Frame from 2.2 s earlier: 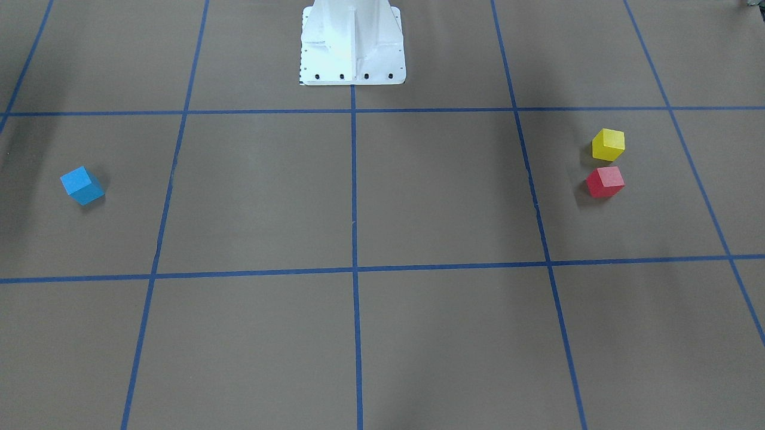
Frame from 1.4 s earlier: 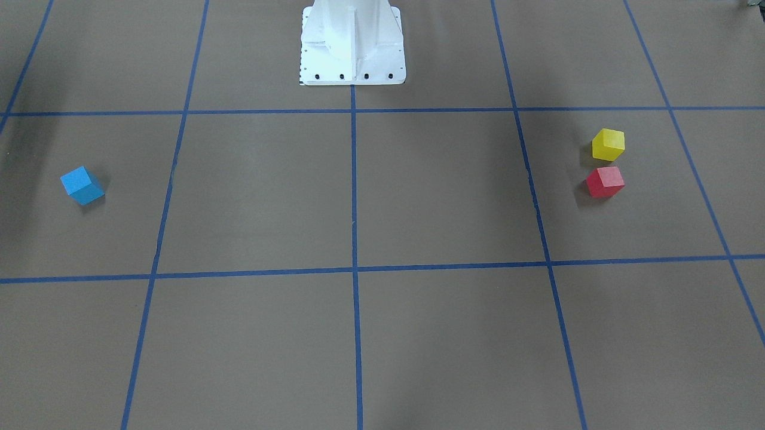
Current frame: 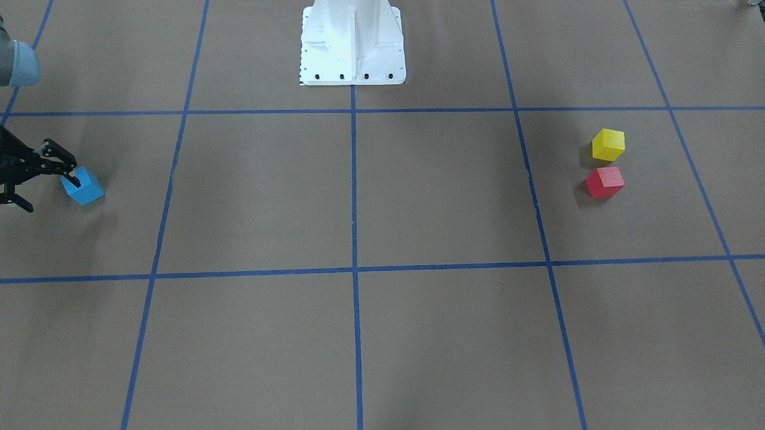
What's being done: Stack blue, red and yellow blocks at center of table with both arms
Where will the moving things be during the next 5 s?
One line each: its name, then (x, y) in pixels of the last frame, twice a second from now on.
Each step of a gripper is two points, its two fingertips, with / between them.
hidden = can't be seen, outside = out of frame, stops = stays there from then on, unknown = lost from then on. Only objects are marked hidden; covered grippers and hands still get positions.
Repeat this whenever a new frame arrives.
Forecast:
blue block: (82, 186) (84, 186) (91, 186) (174, 194) (257, 203) (321, 209) (341, 208) (360, 207) stops
robot's left gripper: outside outside outside outside outside outside outside outside outside (764, 188)/(717, 173) (693, 190)/(653, 184)
robot's right gripper: (90, 185)/(48, 208) (107, 176)/(69, 197) (111, 175)/(88, 189) (136, 186)/(114, 198) (239, 192)/(214, 201) (351, 193)/(327, 198) (378, 194)/(356, 197) (379, 195)/(348, 199) (352, 220)/(305, 225) (216, 252)/(161, 268) (61, 259)/(1, 286)

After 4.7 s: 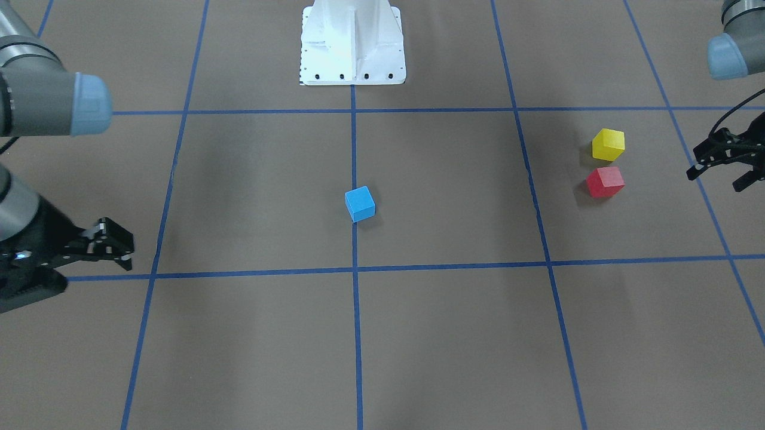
red block: (605, 182) (605, 182) (605, 182) (604, 182) (602, 183) hidden hidden hidden hidden (361, 197) (362, 196)
robot's left gripper: (735, 189)/(691, 177) (670, 191)/(630, 186) (637, 190)/(598, 187) (624, 188)/(588, 185) (610, 189)/(587, 187) (554, 196)/(528, 194) (426, 184)/(399, 185) (366, 191)/(340, 195) (374, 199)/(349, 204) stops
robot's right gripper: (145, 262)/(87, 283) (6, 248)/outside outside outside outside outside outside stops

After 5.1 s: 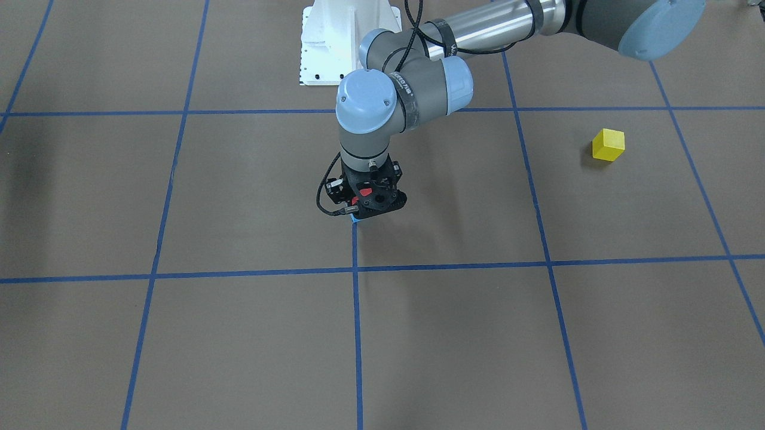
yellow block: (608, 145) (608, 145) (608, 145) (608, 145) (608, 145) (608, 145) (609, 145) (610, 145) (611, 146) (587, 138) (514, 153)
robot's left gripper: (374, 198)/(350, 204) (377, 196)/(348, 204) (391, 185)/(347, 193) (506, 169)/(458, 163) (648, 156)/(601, 142) (679, 141)/(636, 130) (647, 141)/(608, 134) (632, 145)/(595, 137) (625, 149)/(599, 144) (600, 139)/(579, 133) (545, 157)/(520, 155)

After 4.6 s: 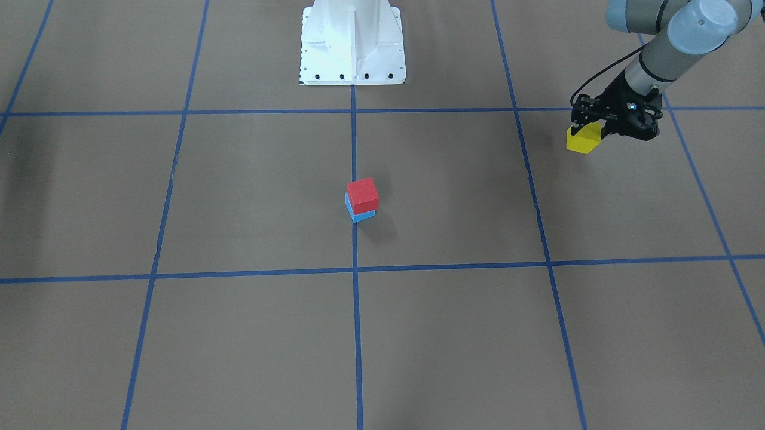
yellow block: (583, 137) (502, 156) (420, 175) (376, 185) (367, 186) stops
robot's left gripper: (595, 140)/(574, 134) (533, 156)/(507, 155) (431, 163)/(404, 167) (383, 183)/(356, 187) (377, 184)/(351, 188) (377, 182)/(351, 187) (376, 181)/(349, 186) (383, 175)/(339, 182) (432, 157)/(383, 158) (602, 157)/(548, 150) outside/(736, 134)

